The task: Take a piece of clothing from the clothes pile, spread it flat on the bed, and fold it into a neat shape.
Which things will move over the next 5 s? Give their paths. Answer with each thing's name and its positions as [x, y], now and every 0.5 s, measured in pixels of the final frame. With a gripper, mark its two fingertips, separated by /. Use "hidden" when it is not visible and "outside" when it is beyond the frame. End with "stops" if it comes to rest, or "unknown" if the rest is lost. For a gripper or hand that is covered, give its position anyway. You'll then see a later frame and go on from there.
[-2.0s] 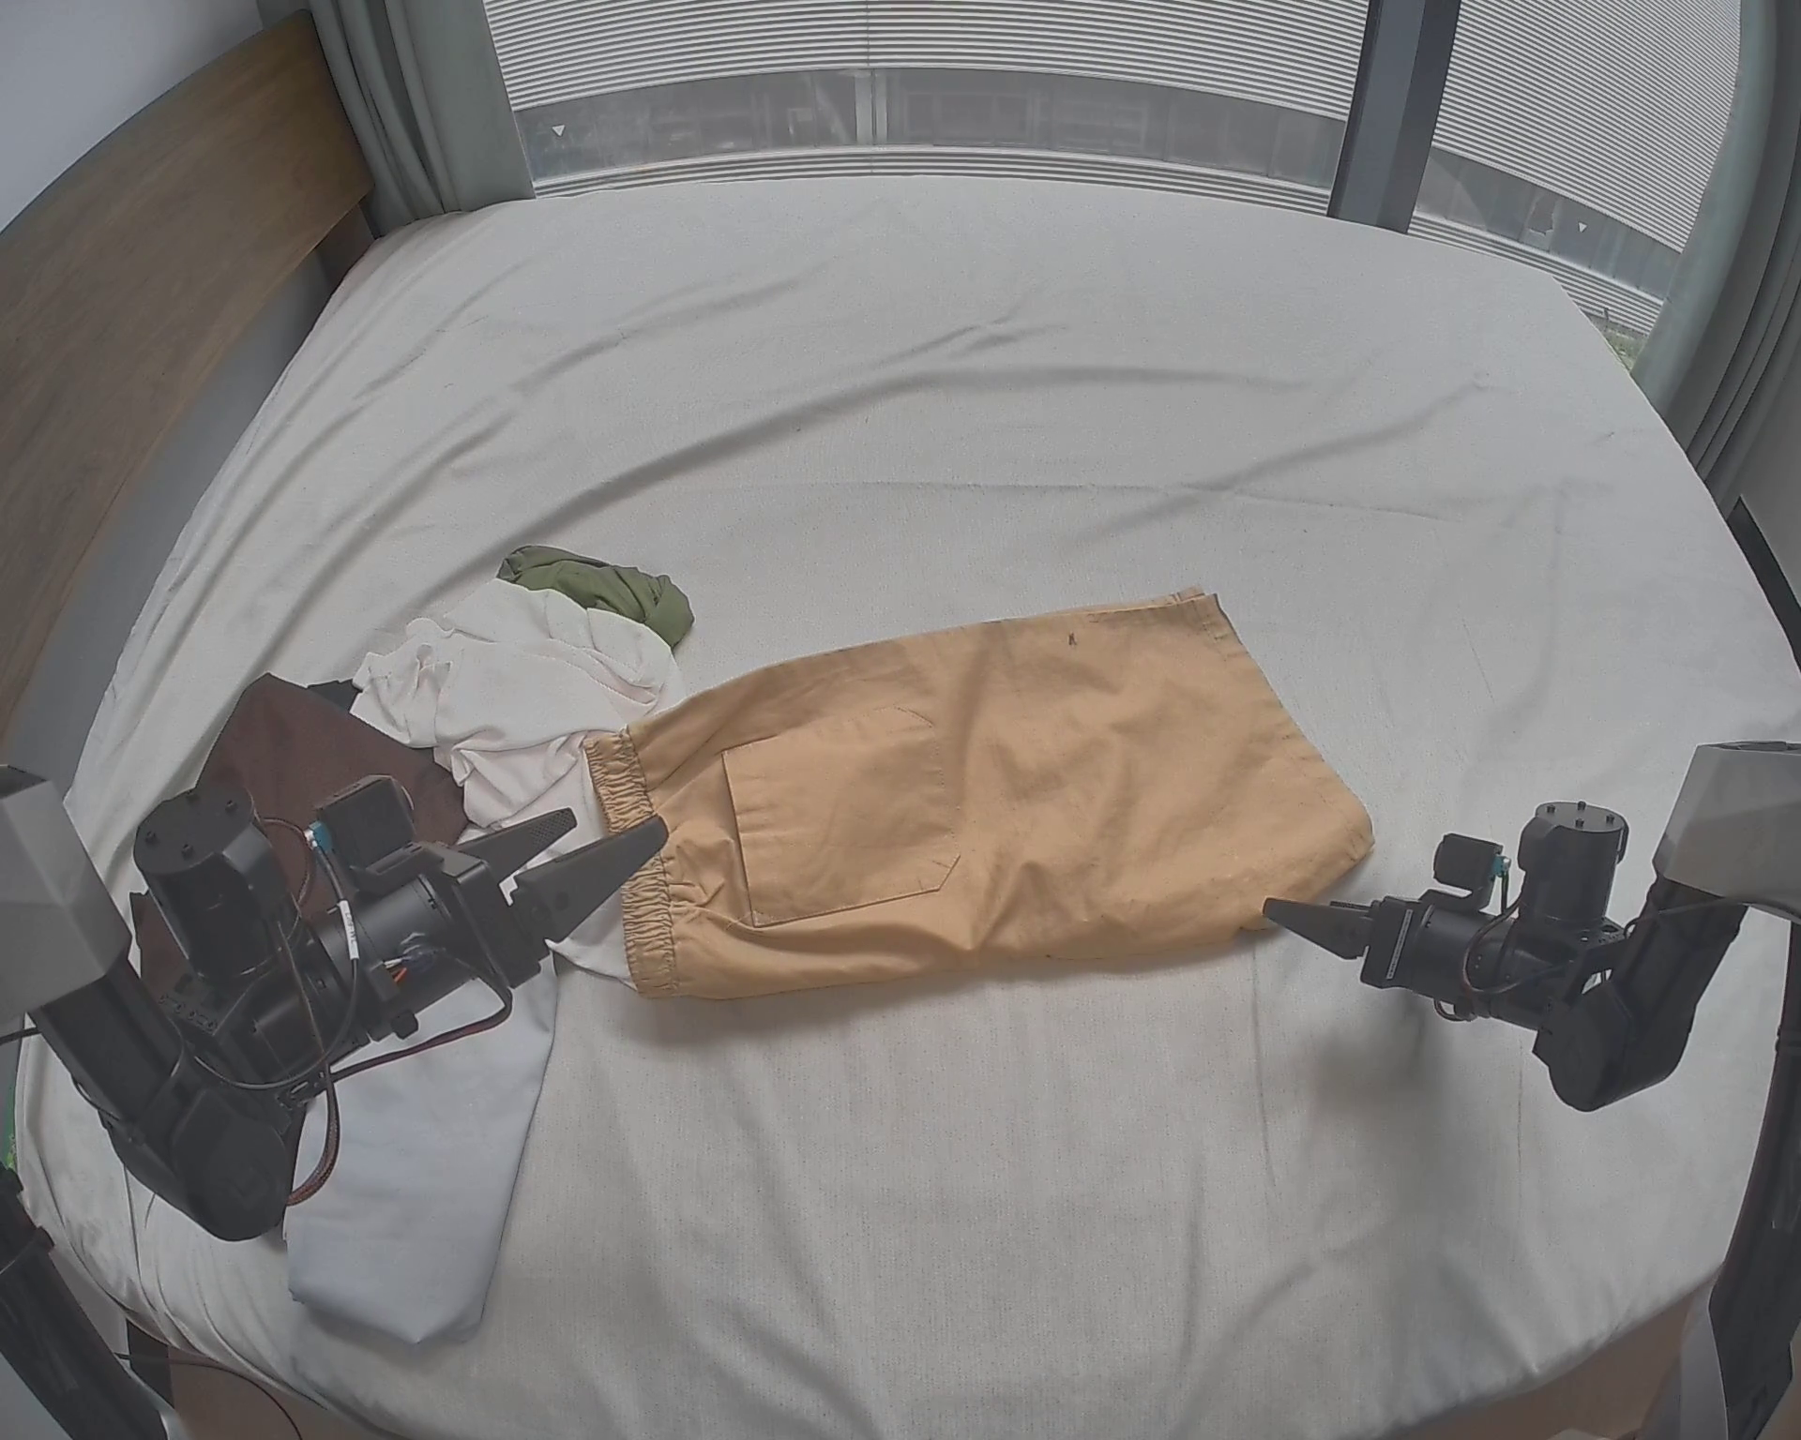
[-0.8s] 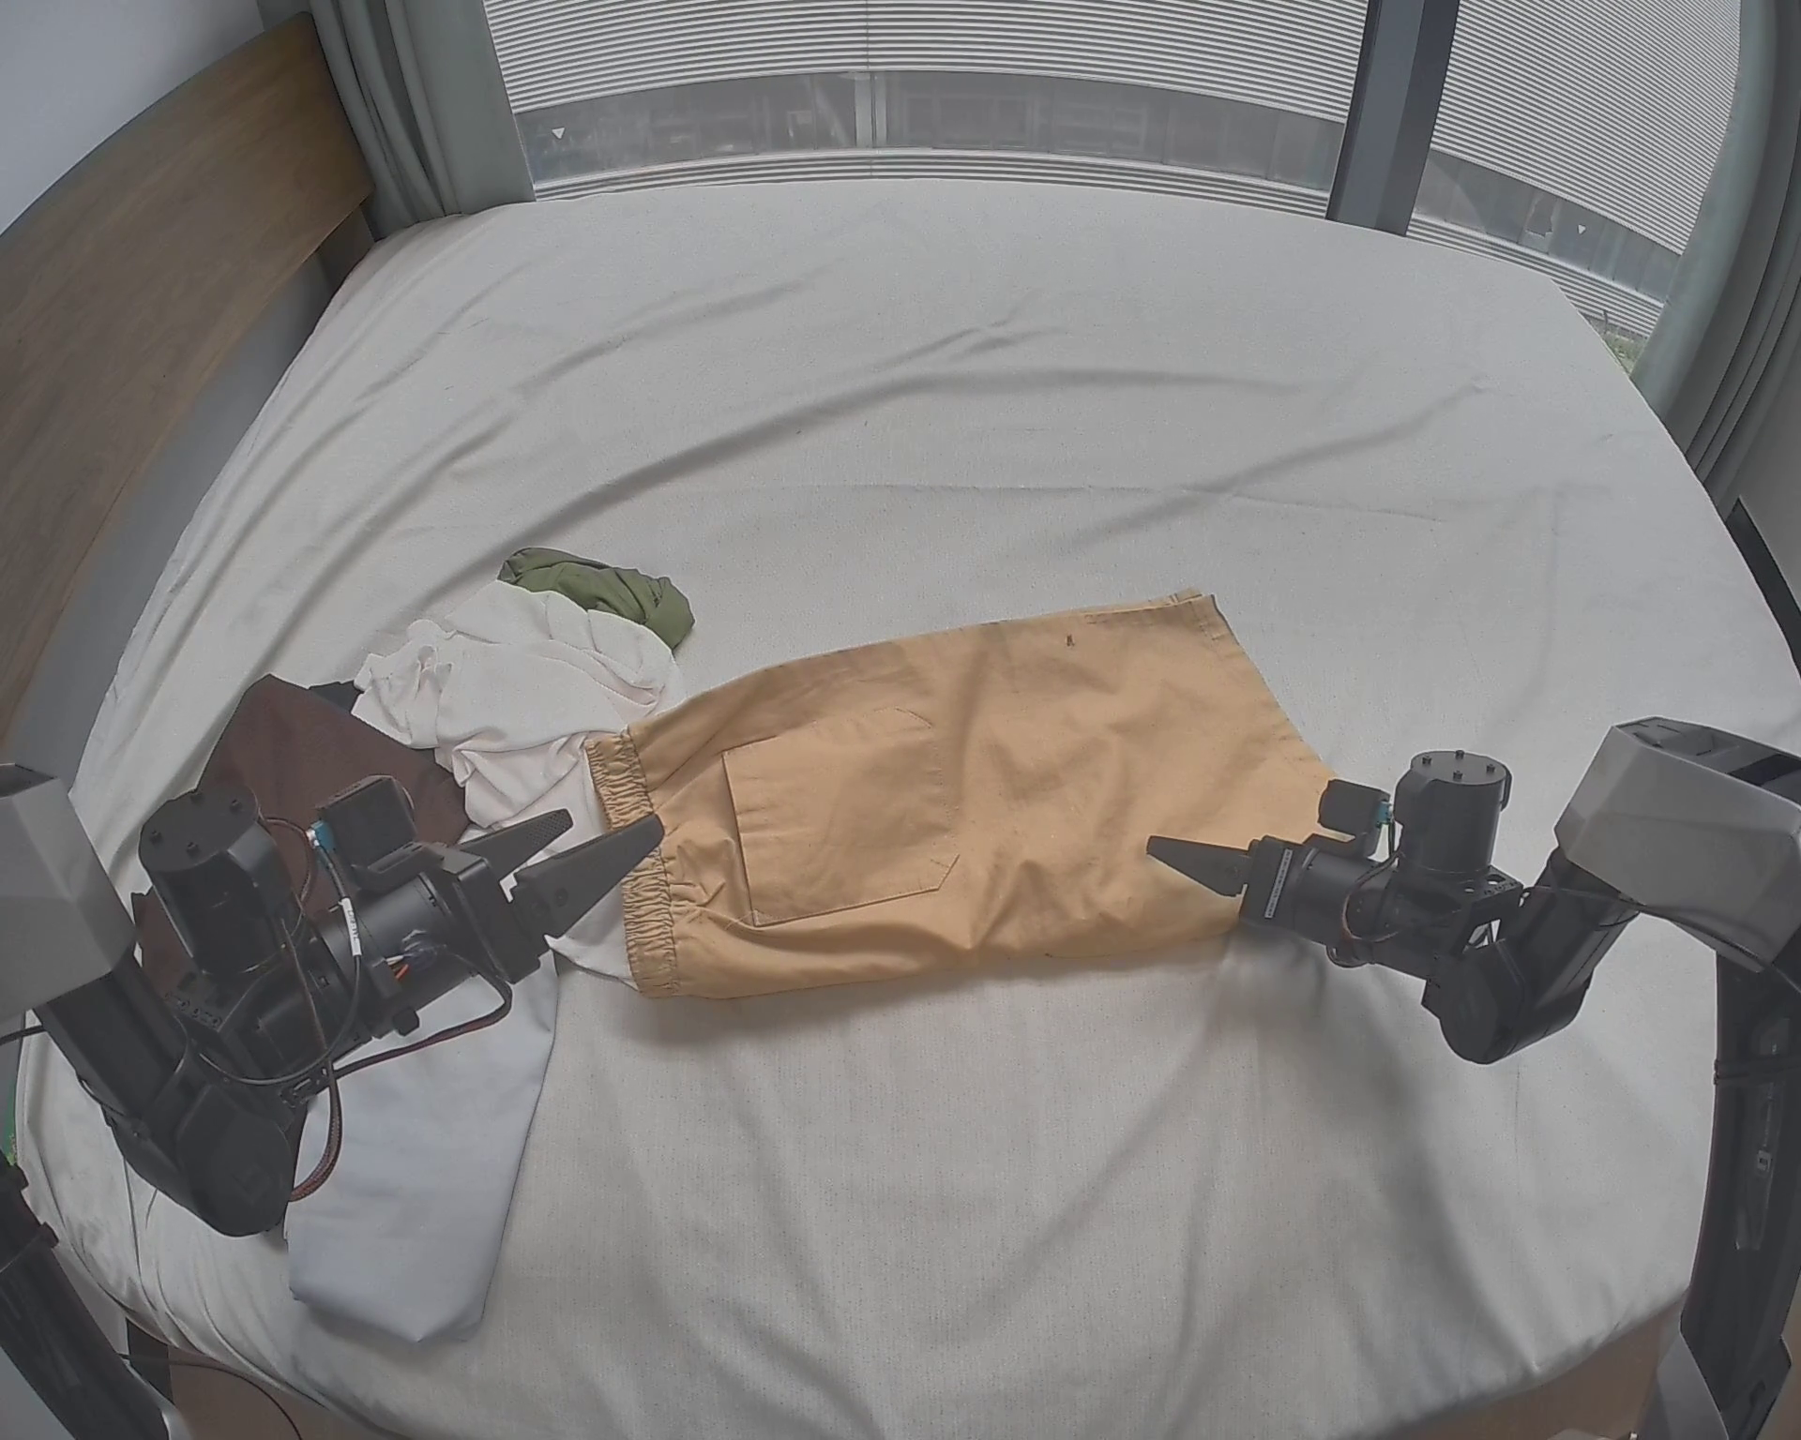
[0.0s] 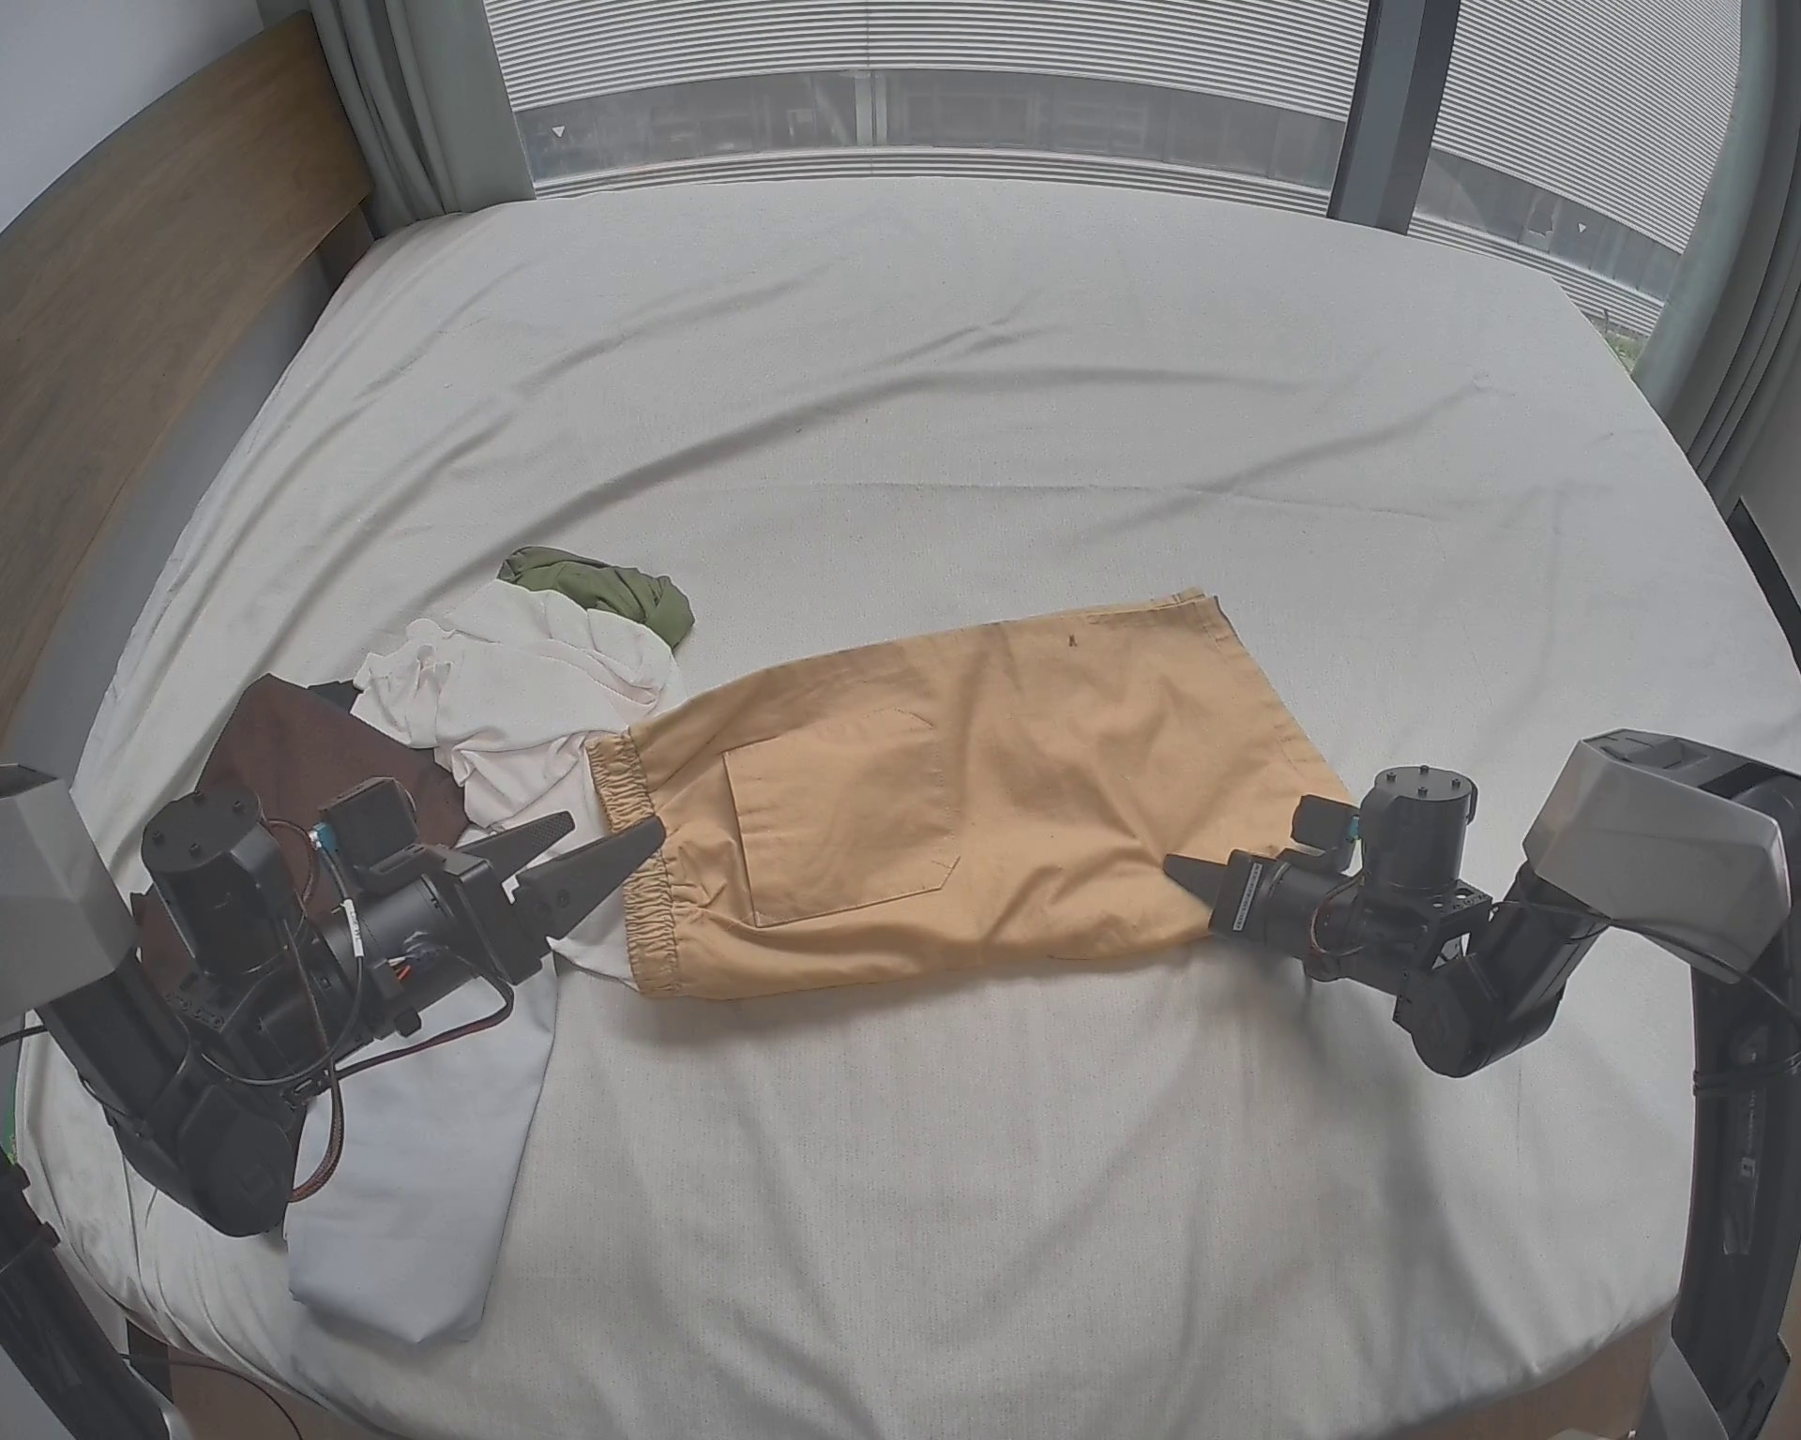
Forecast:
tan shorts: [985, 796] [1005, 810] [1040, 874] [1076, 938] [1102, 981] [1113, 995] [1125, 1008] stops
robot's left gripper: [568, 818]/[654, 828] [569, 819]/[655, 830] [569, 821]/[656, 831] [571, 826]/[658, 836] [575, 831]/[662, 842] [575, 831]/[662, 842] [574, 826]/[661, 837] [575, 827]/[662, 838] [579, 836]/[667, 848] [631, 920]/[725, 950] [681, 982]/[776, 1009]
robot's right gripper: [1174, 865]/[1182, 866] [1201, 882]/[1209, 883] [1239, 955]/[1248, 955] [1280, 1037]/[1289, 1036] [1317, 1125]/[1326, 1124] [1326, 1132]/[1337, 1130] [1337, 1083]/[1428, 1075] [1450, 979]/[1530, 993] [1388, 851]/[1470, 863] [1387, 811]/[1466, 820] [1396, 784]/[1475, 794]

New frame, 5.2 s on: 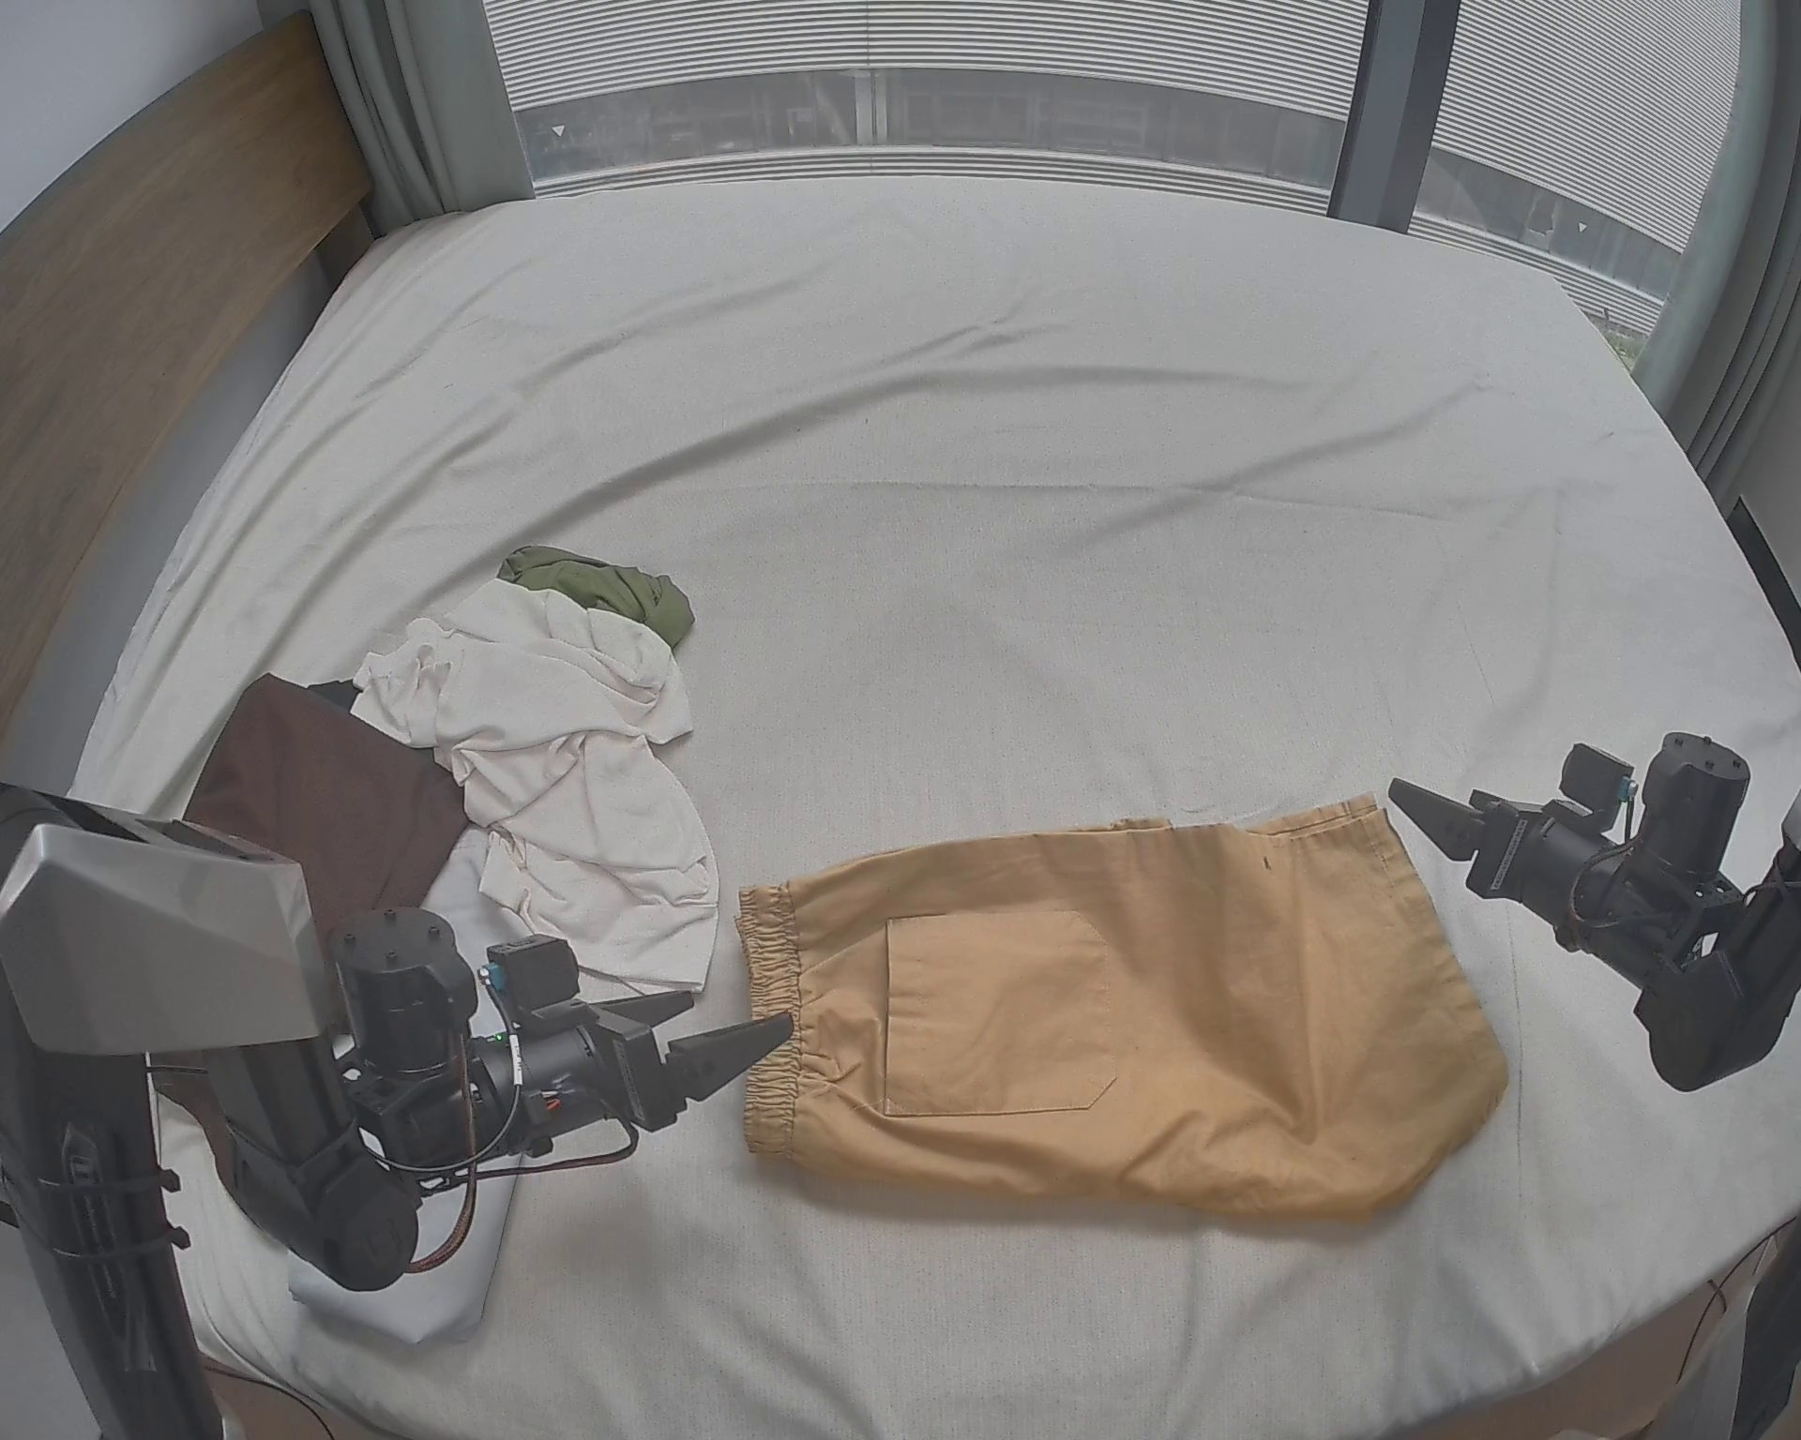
tan shorts: [1129, 1012] [1129, 1012] [1129, 1012] [1129, 1012] [1129, 1012] [1116, 1023] [1054, 1029] [1015, 1032] [999, 1032] [1016, 1030] [1067, 1022]
robot's left gripper: [693, 998]/[788, 1023] [719, 1029]/[810, 1045] [773, 1024]/[860, 1025] [802, 1018]/[884, 1005] [825, 1014]/[882, 998] [813, 1041]/[824, 1038] [729, 1022]/[739, 1017] [684, 1012]/[694, 1007] [656, 1002]/[666, 997] [738, 975]/[749, 971] [854, 945]/[866, 943]
robot's right gripper: [1399, 777]/[1478, 788] [1400, 775]/[1478, 785] [1399, 777]/[1478, 787] [1399, 778]/[1478, 788] [1399, 779]/[1478, 788] [1399, 782]/[1478, 792] [1394, 794]/[1472, 802] [1357, 840]/[1436, 840] [1308, 882]/[1388, 866] [1291, 901]/[1372, 882] [1297, 877]/[1376, 858]

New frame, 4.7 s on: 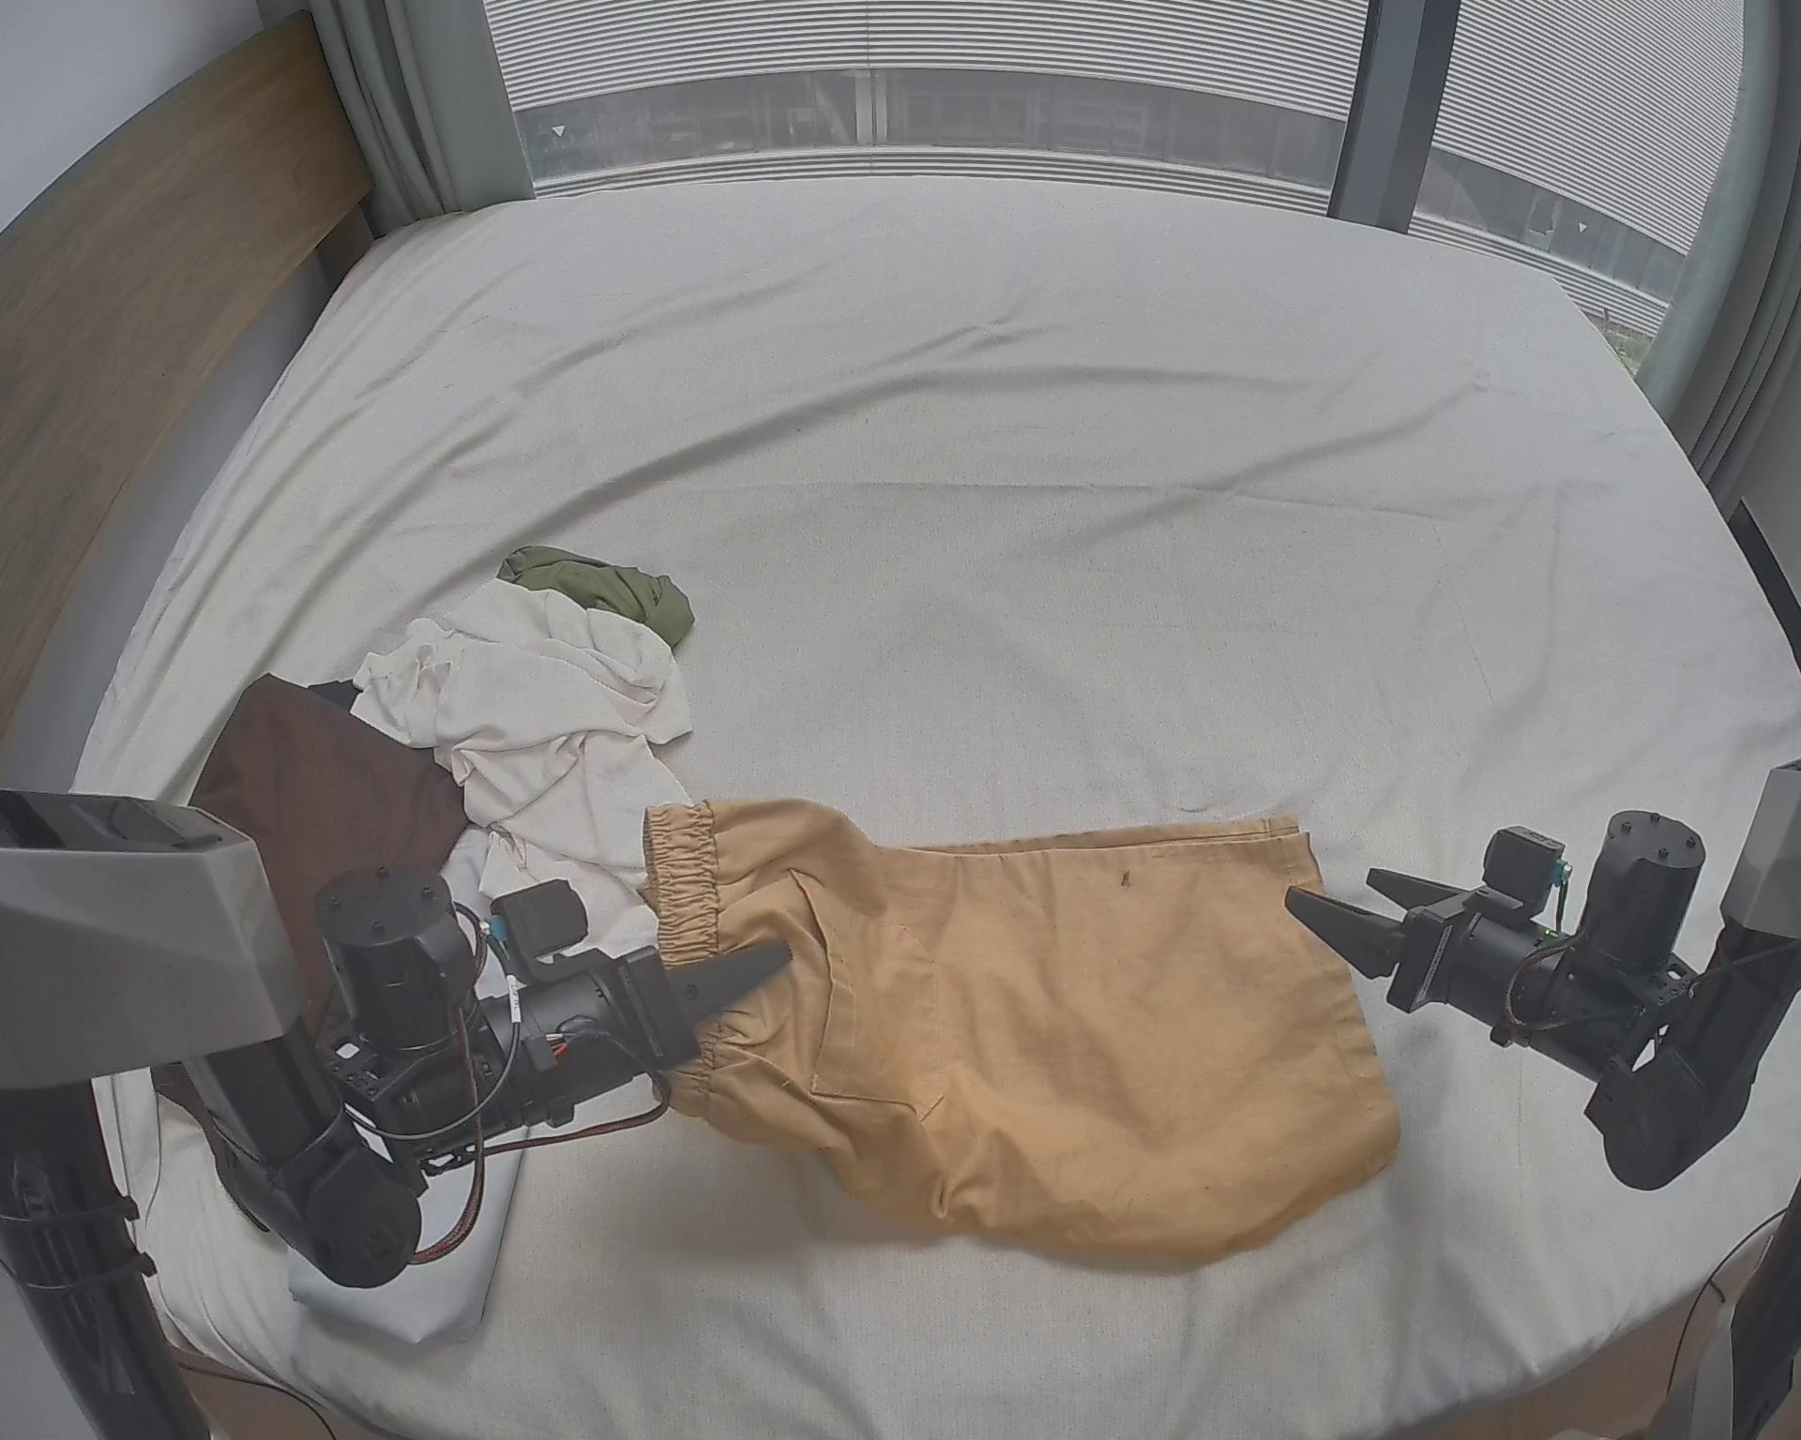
tan shorts: [1036, 1027] [1095, 1018] [1129, 1012] [1154, 1023] [1174, 1035] stops
robot's left gripper: [781, 952]/[792, 949] [917, 930]/[929, 929] [1027, 931]/[1041, 930] [1145, 966]/[1160, 965] [1212, 995]/[1228, 995] [1180, 993]/[1272, 993] [1130, 957]/[1247, 953] [1018, 967]/[1141, 984] [789, 881]/[914, 939] [630, 854]/[753, 916] [609, 905]/[725, 1004]
robot's right gripper: [1296, 884]/[1376, 866] [1297, 872]/[1377, 853] [1315, 808]/[1390, 795] [1332, 766]/[1405, 759] [1334, 761]/[1407, 755] [1335, 760]/[1407, 755] [1334, 765]/[1408, 759] [1327, 780]/[1401, 772] [1323, 805]/[1397, 795] [1322, 838]/[1397, 826] [1335, 894]/[1418, 866]

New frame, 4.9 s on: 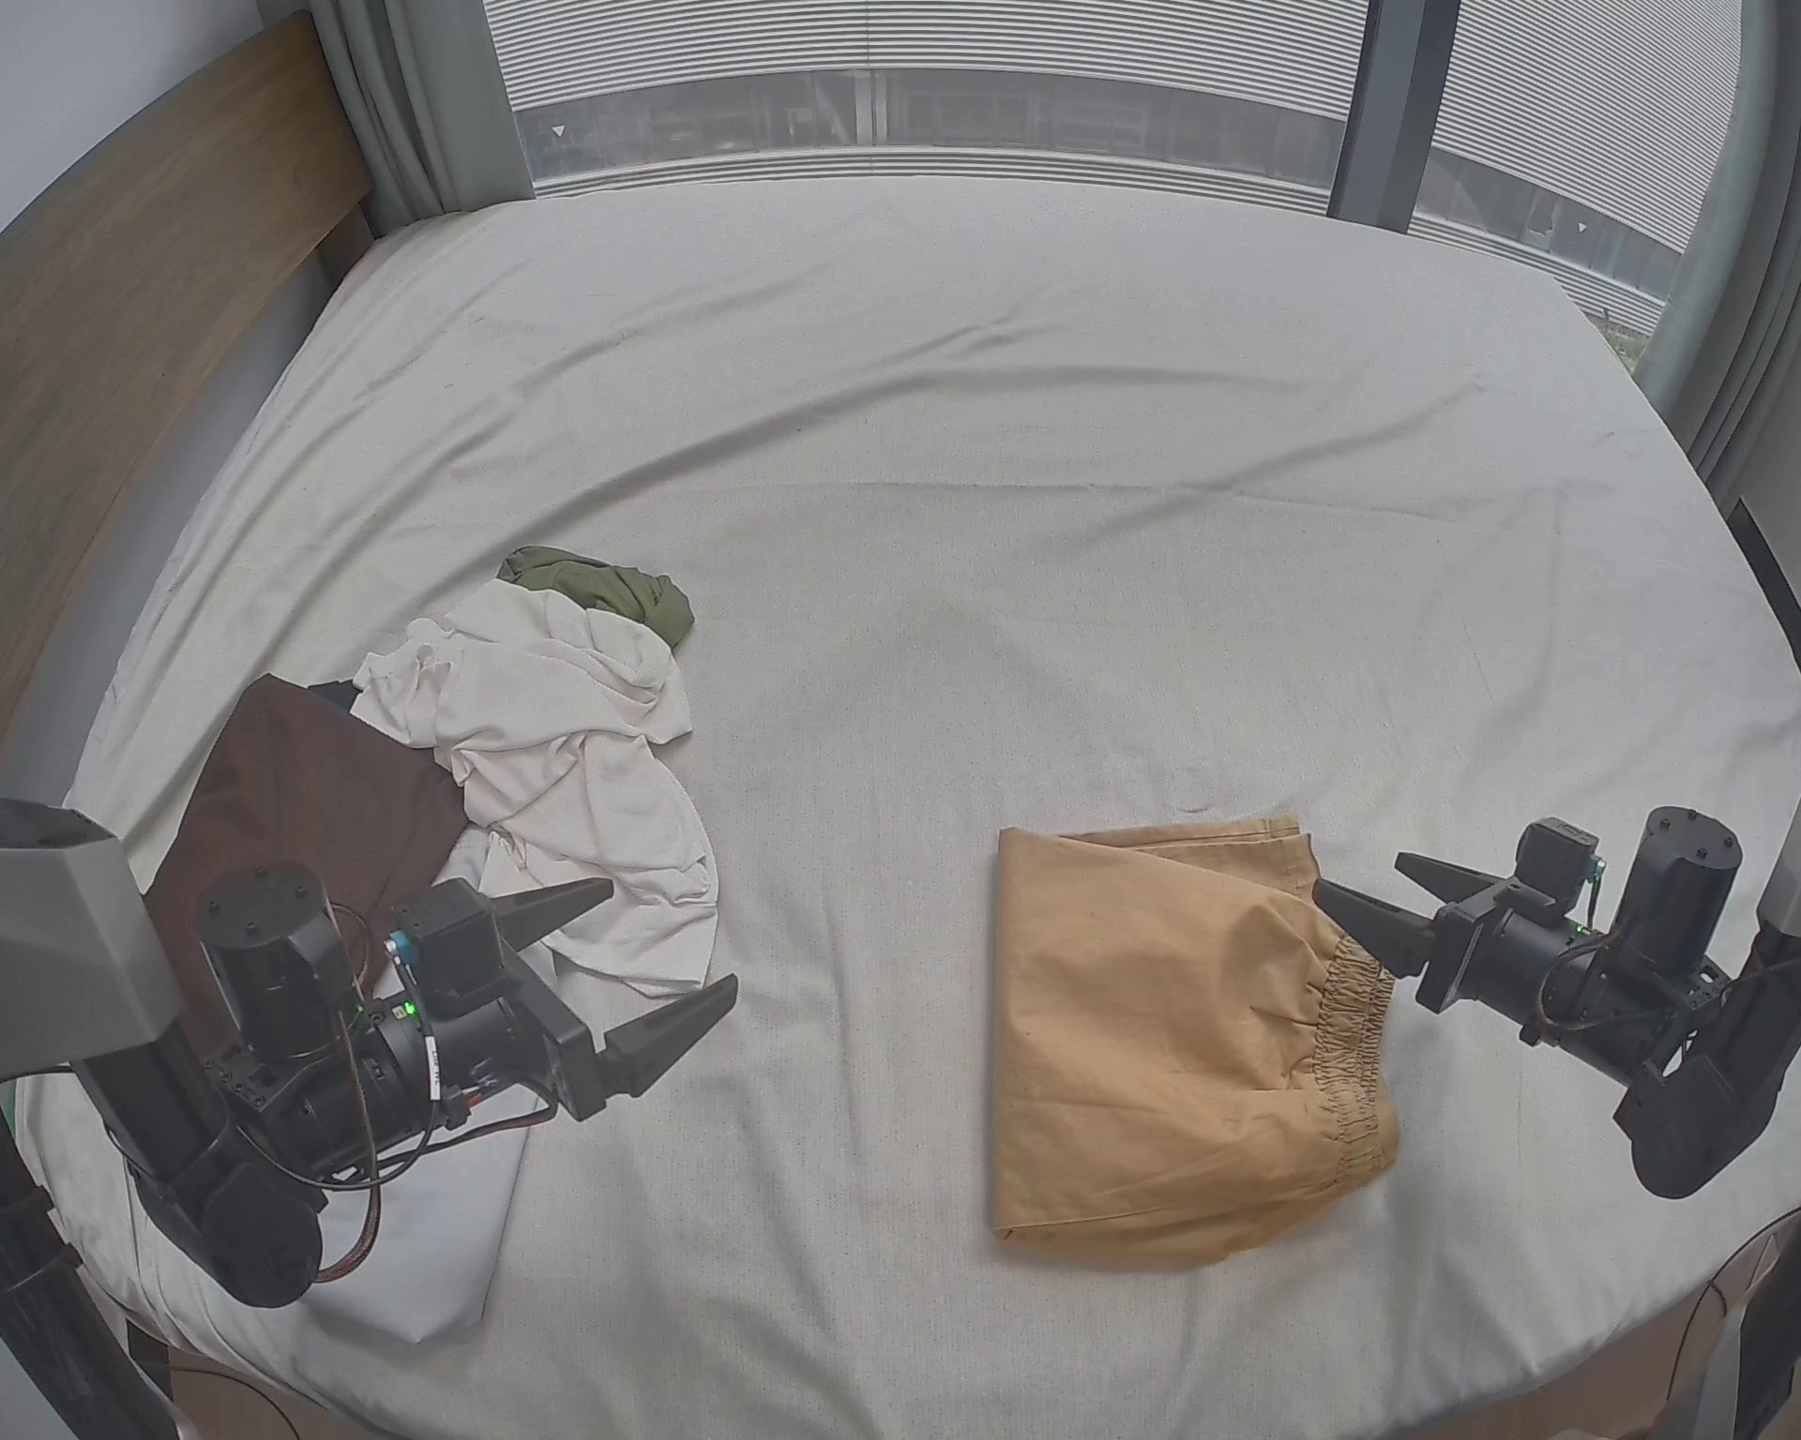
tan shorts: [1182, 1043] [1182, 1043] [1182, 1043] [1182, 1043] [1180, 1043] [1176, 1043] [1175, 1039] [1178, 1033] [1181, 1026] [1182, 995] [1173, 923]
robot's left gripper: [609, 892]/[726, 989] [612, 938]/[725, 1037] [615, 958]/[728, 1057] stops
robot's right gripper: [1325, 883]/[1407, 856] [1344, 973]/[1429, 942] [1329, 1054]/[1413, 1023] [1308, 1092]/[1392, 1062] [1270, 1123]/[1342, 1095] [1246, 1125]/[1309, 1108] [1265, 1112]/[1283, 1107] [1268, 1094]/[1278, 1091] [1277, 1042]/[1285, 1037] [1276, 964]/[1282, 959] [1273, 873]/[1277, 869]

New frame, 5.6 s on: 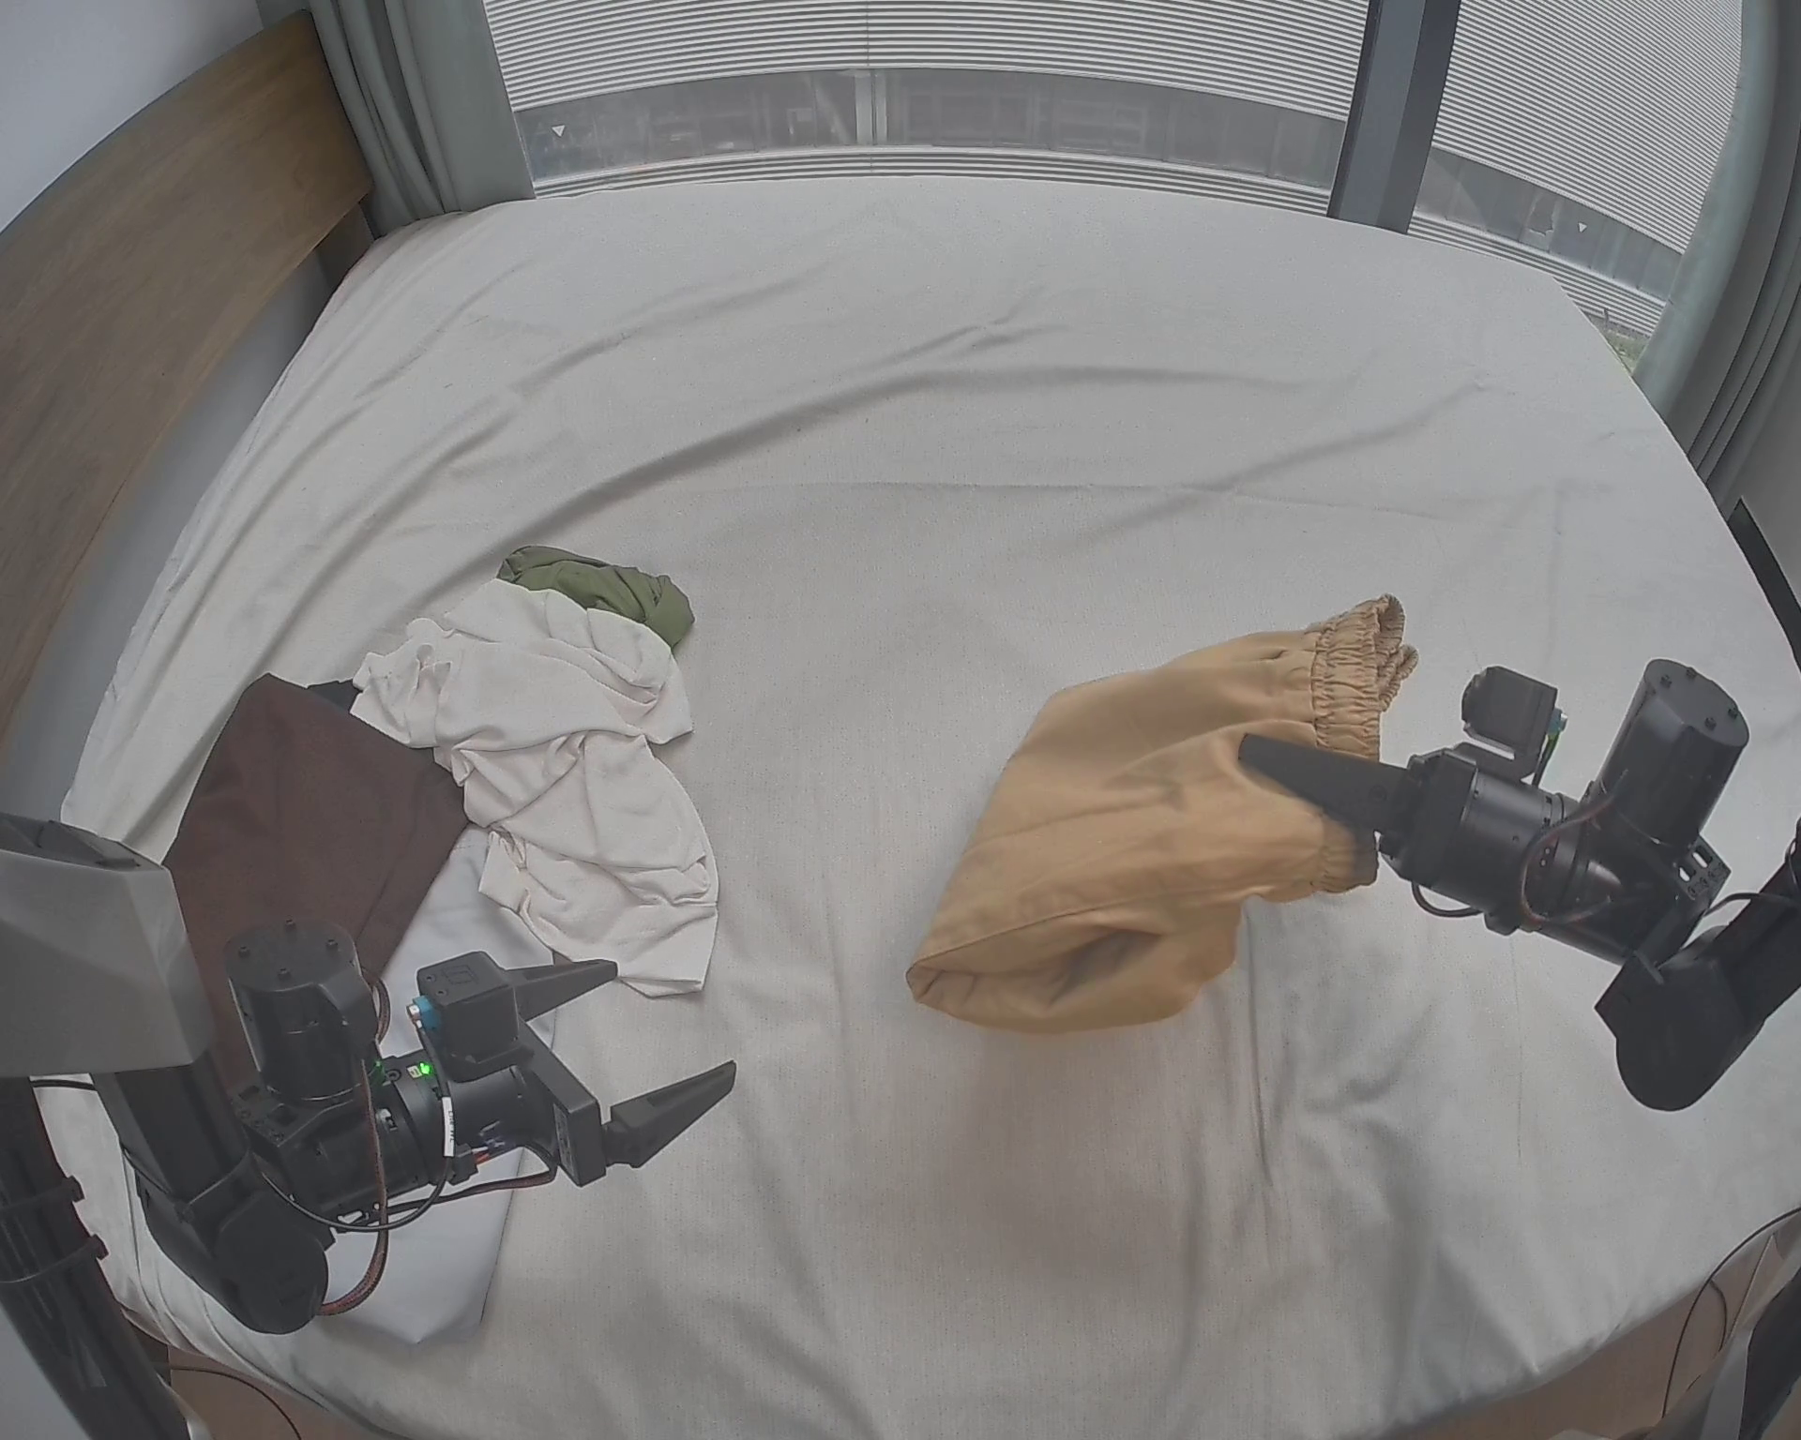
tan shorts: [1157, 818] [1133, 727] [1090, 643] [1038, 604] [984, 574] [971, 532] [969, 600] [978, 645] [991, 678] stops
robot's left gripper: [615, 968]/[727, 1068] [615, 968]/[727, 1068] [613, 970]/[724, 1070] [608, 977]/[720, 1076] [602, 985]/[714, 1083] [602, 988]/[713, 1086] [599, 991]/[710, 1089] [599, 988]/[710, 1087] [600, 986]/[712, 1084] [599, 983]/[711, 1081] [581, 956]/[694, 1056]
robot's right gripper: [1247, 725]/[1251, 727] [1223, 624]/[1228, 631] [1173, 529]/[1180, 538] [1093, 493]/[1101, 502] [1032, 481]/[1042, 490] [1024, 418]/[1034, 428] [1022, 549]/[1034, 557] [1049, 674]/[1064, 680] [1049, 691]/[1115, 711] [1093, 745]/[1179, 760] [1185, 794]/[1273, 784]

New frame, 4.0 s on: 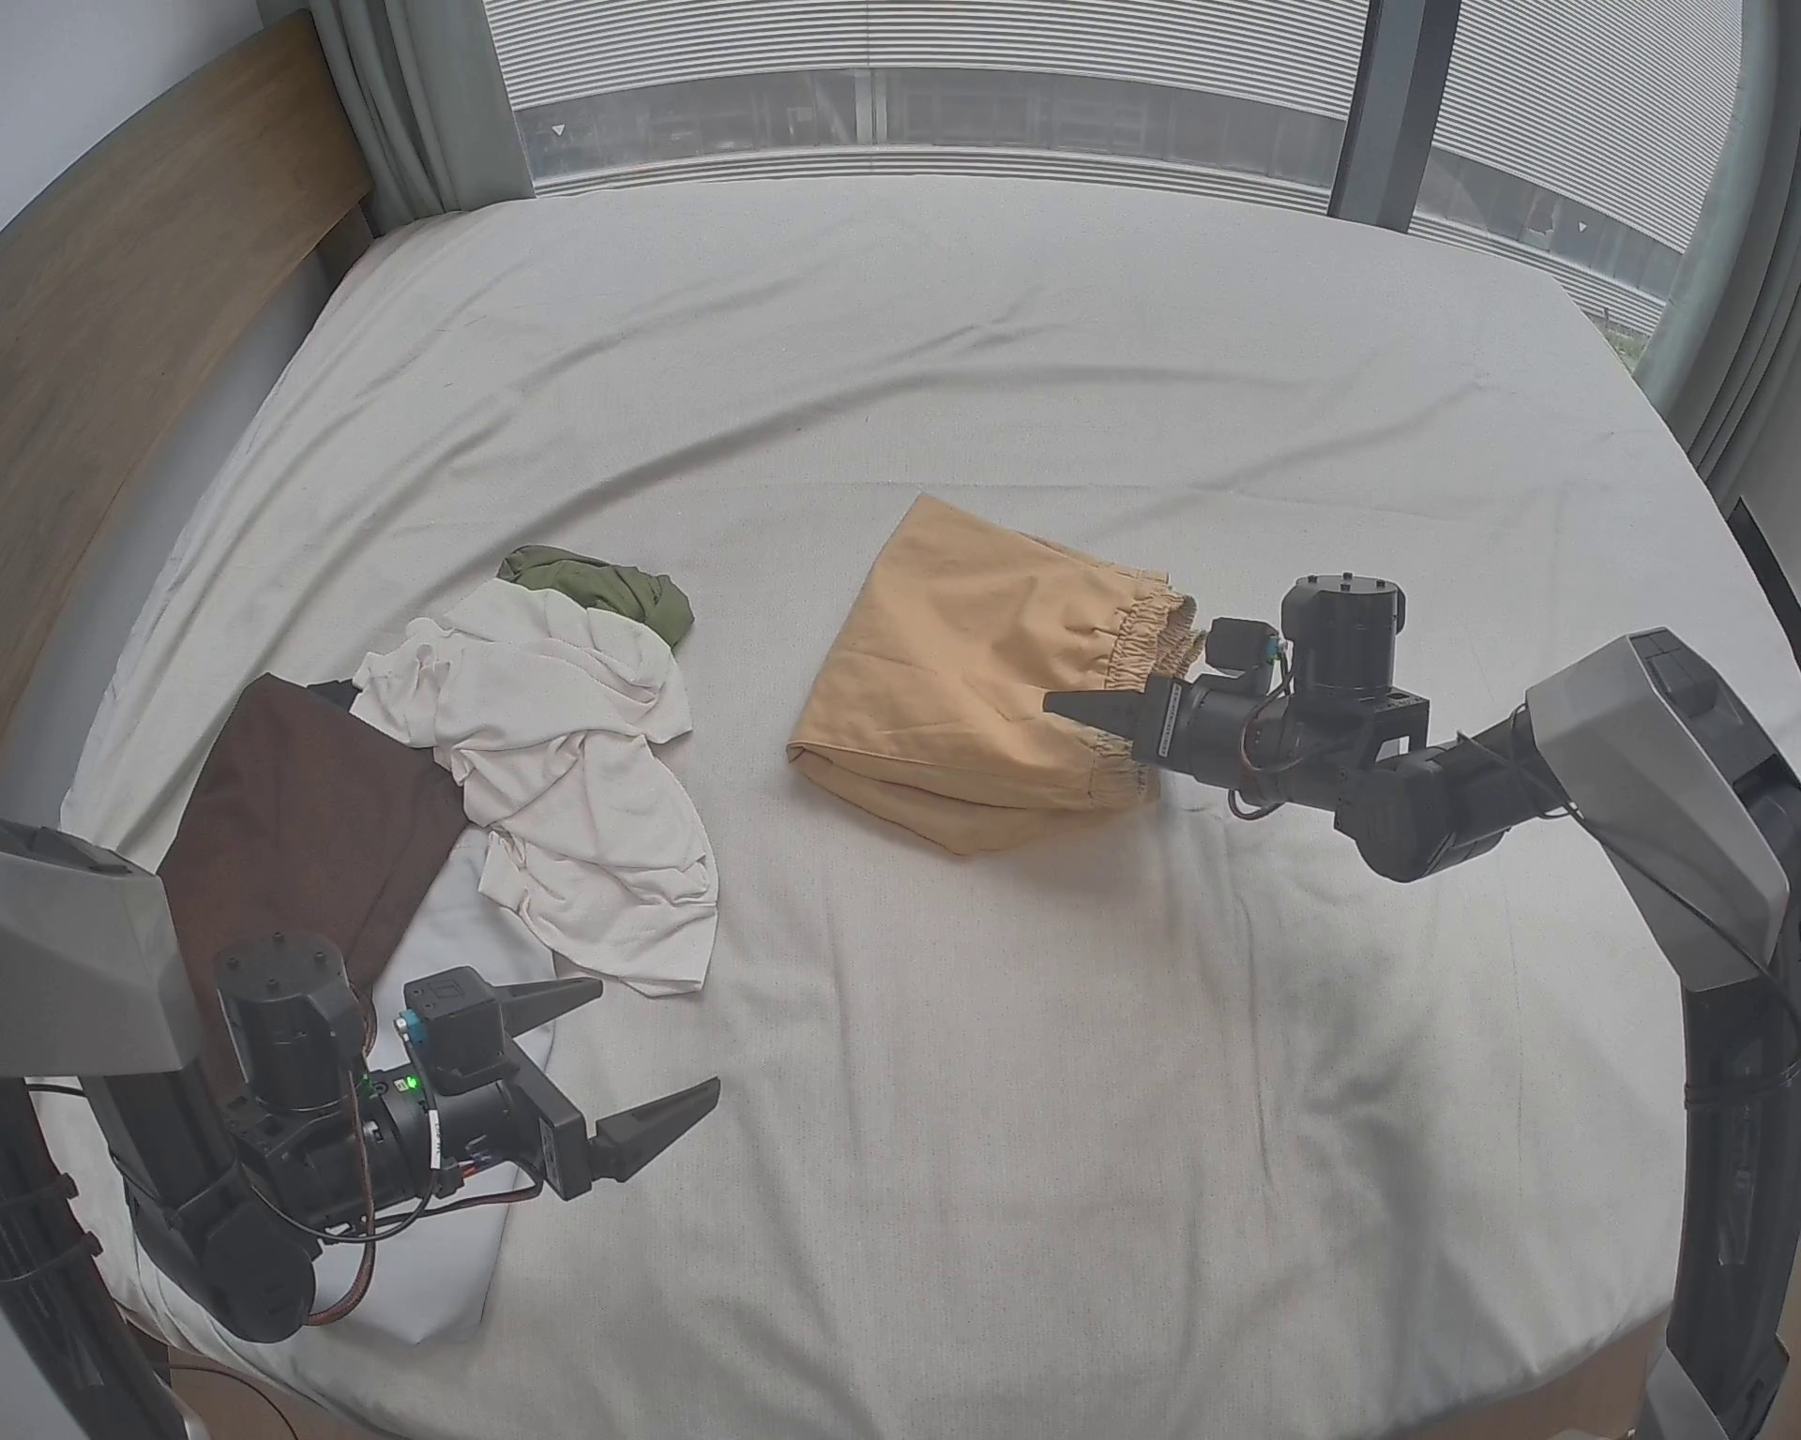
robot's left gripper: [600, 986]/[712, 1084] [599, 983]/[711, 1081] [581, 956]/[694, 1056] [535, 904]/[651, 1025] [429, 876]/[552, 1014] [332, 1019]/[446, 1163] [234, 1171]/[349, 1326] [215, 1252]/[334, 1410] [184, 1242]/[307, 1393] [142, 1217]/[271, 1347] [92, 1194]/[225, 1300]
robot's right gripper: [1049, 691]/[1115, 711] [1093, 745]/[1179, 760] [1185, 794]/[1273, 784] [1339, 813]/[1412, 780] [1506, 872]/[1548, 809] [1628, 943]/[1647, 855] [1725, 1081]/[1744, 970] [1726, 1239]/[1766, 1109] [1706, 1234]/[1760, 1126] [1715, 1188]/[1792, 1128] [1708, 1191]/[1798, 1136]

